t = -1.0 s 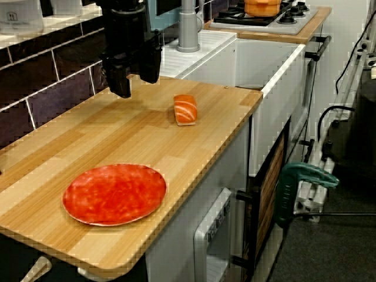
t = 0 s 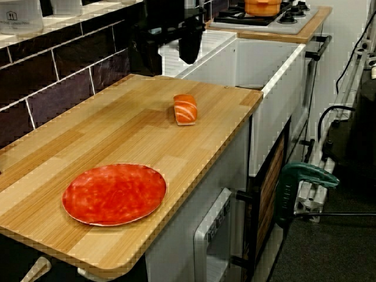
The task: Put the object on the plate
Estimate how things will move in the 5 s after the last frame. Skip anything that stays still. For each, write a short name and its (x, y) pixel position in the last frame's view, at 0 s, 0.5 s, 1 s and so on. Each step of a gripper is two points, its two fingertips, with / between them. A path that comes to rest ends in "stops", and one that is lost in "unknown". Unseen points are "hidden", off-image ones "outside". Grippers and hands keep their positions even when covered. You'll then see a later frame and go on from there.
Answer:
salmon sushi piece: (185, 110) (185, 109) (185, 108) (163, 97) (127, 78) (95, 106) (83, 128) (98, 144) (113, 159) (125, 175) (123, 186)
black robot gripper: (154, 74)/(189, 62) (161, 94)/(193, 83) (168, 114)/(198, 104) (149, 111)/(177, 101) (112, 93)/(141, 82) (79, 125)/(111, 109) (65, 150)/(99, 131) (82, 165)/(114, 144) (98, 180)/(129, 158) (110, 193)/(139, 170) (103, 192)/(135, 171)

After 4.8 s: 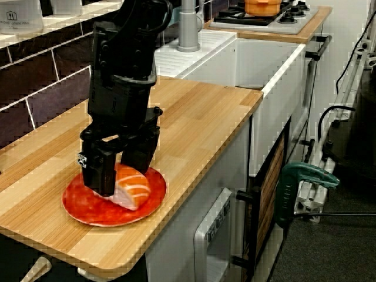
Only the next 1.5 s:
black robot gripper: (105, 194)/(136, 172) (100, 189)/(133, 169) (95, 186)/(128, 166) (92, 184)/(124, 163)

